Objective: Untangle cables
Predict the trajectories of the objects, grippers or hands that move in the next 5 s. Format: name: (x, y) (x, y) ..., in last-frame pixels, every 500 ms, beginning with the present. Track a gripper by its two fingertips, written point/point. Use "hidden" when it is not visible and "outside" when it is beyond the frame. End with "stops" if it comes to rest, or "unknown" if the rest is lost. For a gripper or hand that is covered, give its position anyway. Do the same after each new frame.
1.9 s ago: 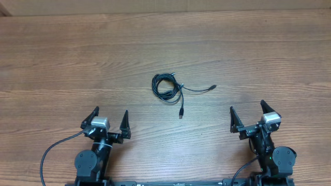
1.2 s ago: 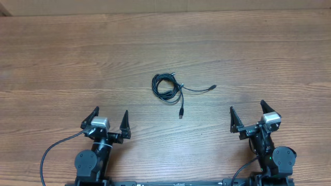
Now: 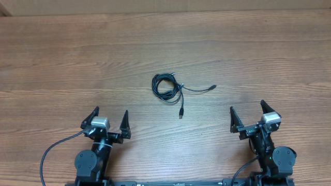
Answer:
robot's left gripper: (99, 108)/(126, 111) (99, 108)/(126, 111) (99, 108)/(126, 111) (99, 108)/(126, 111) (99, 107)/(125, 109) (99, 105)/(128, 112) (107, 76)/(134, 78) (118, 80)/(141, 76) (139, 83)/(139, 83) (139, 80)/(144, 79) (143, 79)/(150, 78)
robot's right gripper: (232, 108)/(260, 101) (232, 108)/(260, 101) (232, 108)/(260, 101) (236, 106)/(264, 101) (236, 105)/(264, 101) (234, 107)/(260, 102) (241, 102)/(270, 97) (225, 81)/(247, 78) (209, 76)/(217, 75) (217, 61)/(221, 64) (209, 69)/(216, 73)

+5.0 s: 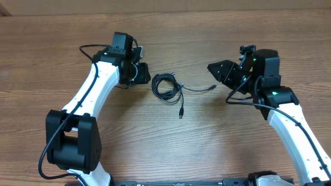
coiled black cable bundle: (171, 89) (171, 89) (171, 91) (172, 91) (173, 91) (173, 89) (175, 89) (176, 89) (172, 86) (174, 85) (176, 84)
robot's left gripper: (142, 79)/(150, 78) (147, 79)/(155, 78) (155, 87)/(157, 87) (157, 95)/(158, 95) (159, 85)/(160, 85) (160, 83)/(161, 83) (160, 83)/(161, 83) (165, 84)/(165, 84) (156, 80)/(157, 80) (159, 81)/(159, 81) (167, 78)/(167, 78)
robot's right gripper: (209, 68)/(216, 72) (196, 78)/(204, 81) (189, 82)/(198, 85) (186, 88)/(192, 90) (185, 90)/(197, 93) (177, 98)/(188, 102) (184, 93)/(197, 96) (188, 88)/(205, 93) (180, 90)/(192, 94) (184, 82)/(194, 84) (181, 92)/(190, 95)

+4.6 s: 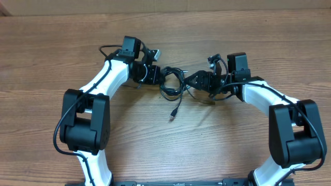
coiled black cable bundle: (176, 86) (176, 84) (177, 82) (175, 81) (174, 85) (174, 89) (174, 88) (172, 87) (171, 85) (168, 85) (165, 84)
robot's left gripper: (163, 79)/(164, 79) (166, 77)/(166, 77) (165, 77)/(165, 77) (164, 76)/(164, 76) (163, 81)/(164, 81) (155, 64)/(165, 65) (153, 79)/(161, 80) (153, 77)/(160, 76) (155, 74)/(159, 73) (157, 73)/(157, 73) (156, 68)/(156, 68)
robot's right gripper: (185, 82)/(196, 84) (176, 96)/(184, 99) (174, 101)/(177, 101) (175, 101)/(175, 101) (178, 97)/(178, 97) (176, 85)/(182, 89) (176, 91)/(183, 94) (176, 91)/(183, 94) (176, 91)/(184, 94) (175, 91)/(185, 94) (180, 87)/(197, 94)

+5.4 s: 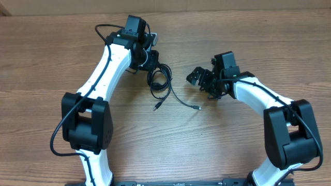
coiled black cable bundle: (163, 83) (165, 85) (168, 86) (179, 84) (187, 79) (184, 78) (184, 77) (186, 78) (190, 80) (192, 83) (193, 83)
robot's left gripper: (154, 66)/(154, 66) (160, 68)/(160, 68) (161, 69)/(161, 69) (175, 67)/(175, 67) (175, 65)/(175, 65) (162, 61)/(172, 61) (167, 68)/(171, 67) (171, 67)/(171, 67) (181, 66)/(181, 66) (184, 69)/(185, 69) (179, 72)/(179, 72)
robot's right gripper: (188, 79)/(206, 89) (183, 82)/(200, 92) (178, 86)/(196, 93) (175, 81)/(194, 88) (196, 79)/(214, 91) (190, 77)/(208, 88) (189, 77)/(207, 88) (189, 77)/(207, 88) (186, 75)/(205, 85) (186, 79)/(206, 88) (189, 81)/(209, 90)

